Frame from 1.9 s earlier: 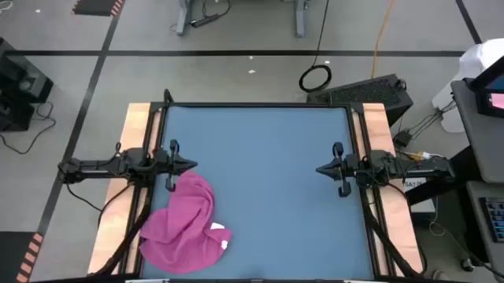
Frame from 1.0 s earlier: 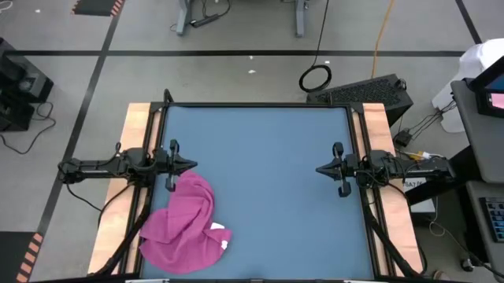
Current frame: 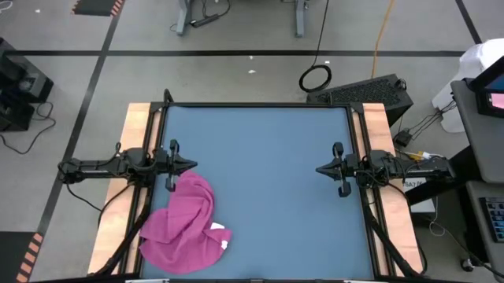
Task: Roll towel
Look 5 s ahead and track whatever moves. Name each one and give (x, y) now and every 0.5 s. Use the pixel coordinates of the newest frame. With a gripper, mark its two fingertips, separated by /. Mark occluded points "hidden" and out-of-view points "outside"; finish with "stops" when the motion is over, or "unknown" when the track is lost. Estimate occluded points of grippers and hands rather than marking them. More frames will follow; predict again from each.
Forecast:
robot's left gripper: (198, 164)/(198, 164) (198, 164)/(198, 164) (198, 164)/(198, 164) (198, 164)/(198, 164) (197, 161)/(197, 161) (189, 149)/(189, 149) (184, 130)/(184, 131) (207, 148)/(207, 152) (204, 160)/(205, 163) (191, 172)/(193, 177) (188, 164)/(191, 175)
robot's right gripper: (316, 170)/(316, 170) (316, 170)/(316, 170) (316, 170)/(316, 170) (316, 170)/(316, 170) (316, 170)/(316, 170) (316, 170)/(316, 170) (316, 170)/(316, 170) (327, 155)/(327, 155) (316, 145)/(316, 145) (285, 169)/(285, 169) (266, 187)/(266, 186)

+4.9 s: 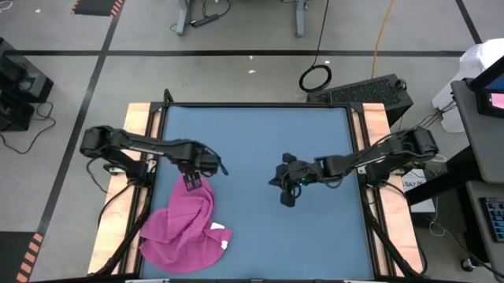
pink towel: (184, 227) (184, 227) (184, 227) (187, 224) (196, 214) (205, 204) (213, 195) (218, 194) (222, 192) (230, 190) (243, 187)
robot's left gripper: (187, 162)/(190, 174) (188, 171)/(191, 179) (196, 172)/(196, 173) (222, 156)/(222, 157) (244, 145)/(244, 145) (240, 134)/(240, 134) (240, 132)/(240, 133) (240, 132)/(240, 133) (239, 133)/(239, 133) (235, 135)/(236, 135) (226, 131)/(226, 131)
robot's right gripper: (268, 184)/(268, 184) (265, 190)/(265, 183) (262, 190)/(262, 181) (256, 182)/(259, 174) (246, 182)/(249, 175) (255, 212)/(256, 200) (258, 214)/(260, 202) (255, 214)/(257, 204) (263, 213)/(263, 212) (296, 174)/(296, 174) (309, 162)/(309, 162)

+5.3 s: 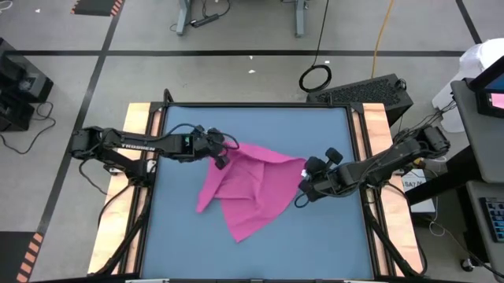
pink towel: (251, 185) (250, 184) (250, 184) (250, 184) (250, 184) (250, 184) (249, 185) (248, 184) (251, 174) (260, 169) (259, 180)
robot's left gripper: (223, 144)/(223, 144) (217, 155)/(220, 161) (214, 170)/(216, 178) (211, 164)/(213, 172) (214, 162)/(216, 170) (218, 163)/(219, 170) (219, 161)/(219, 161) (216, 156)/(216, 156) (213, 128)/(213, 128) (211, 152)/(211, 152) (191, 133)/(191, 133)
robot's right gripper: (308, 163)/(308, 163) (306, 165)/(306, 165) (305, 165)/(305, 165) (304, 166)/(304, 166) (302, 166)/(302, 166) (301, 167)/(301, 167) (304, 166)/(304, 166) (295, 172)/(295, 172) (311, 141)/(311, 141) (313, 148)/(313, 148) (327, 141)/(327, 141)

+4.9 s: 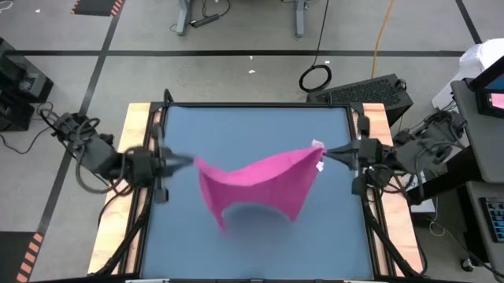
pink towel: (259, 182) (257, 173) (257, 167) (257, 173) (256, 178) (256, 176) (256, 171) (254, 171) (255, 173) (257, 175) (257, 178)
robot's left gripper: (198, 152)/(198, 152) (190, 123)/(190, 123) (201, 134)/(201, 134) (205, 157)/(205, 157) (201, 170)/(201, 170) (202, 178)/(202, 178) (200, 140)/(200, 140) (199, 143)/(199, 143) (200, 163)/(200, 163) stops
robot's right gripper: (324, 151)/(324, 151) (328, 126)/(328, 126) (319, 132)/(319, 132) (314, 156)/(314, 156) (319, 173)/(319, 173) (318, 175)/(318, 175) (315, 140)/(315, 140) (312, 139)/(312, 139) (314, 142)/(314, 142) (315, 135)/(315, 135) (319, 157)/(319, 157)

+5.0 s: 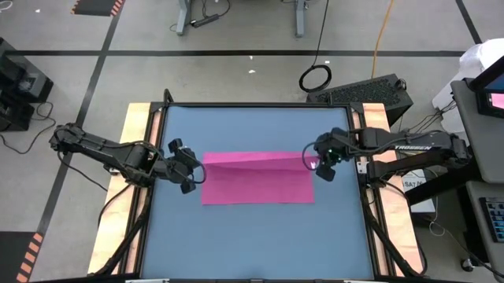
robot's left gripper: (201, 163)/(201, 163) (201, 173)/(201, 174) (202, 180)/(202, 180) (204, 187)/(204, 187) (206, 193)/(207, 199) (212, 191)/(214, 199) (220, 193)/(222, 201) (216, 189)/(217, 198) (226, 172)/(227, 181) (213, 172)/(214, 179) (214, 170)/(215, 177)
robot's right gripper: (319, 157)/(319, 157) (319, 165)/(319, 165) (316, 179)/(316, 179) (315, 187)/(315, 187) (315, 195)/(316, 192) (299, 196)/(300, 188) (285, 191)/(285, 190) (287, 191)/(287, 191) (283, 173)/(283, 173) (287, 180)/(287, 180) (289, 186)/(289, 186)

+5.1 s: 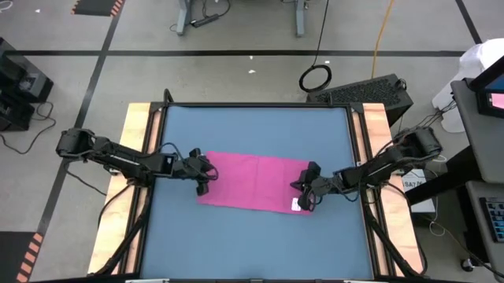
robot's left gripper: (216, 168)/(217, 176) (215, 177)/(217, 184) (210, 166)/(213, 173) (210, 153)/(214, 160) (215, 171)/(218, 178) (212, 161)/(215, 167) (220, 148)/(223, 155) (219, 164)/(224, 170) (223, 155)/(227, 160) (227, 146)/(230, 152) (212, 135)/(218, 140)
robot's right gripper: (291, 184)/(291, 184) (306, 168)/(306, 168) (306, 183)/(306, 183) (300, 194)/(300, 194) (289, 183)/(289, 183) (285, 197)/(285, 197) (279, 205)/(279, 205) (286, 191)/(286, 191) (282, 204)/(282, 204) (280, 205)/(280, 205) (279, 148)/(282, 145)

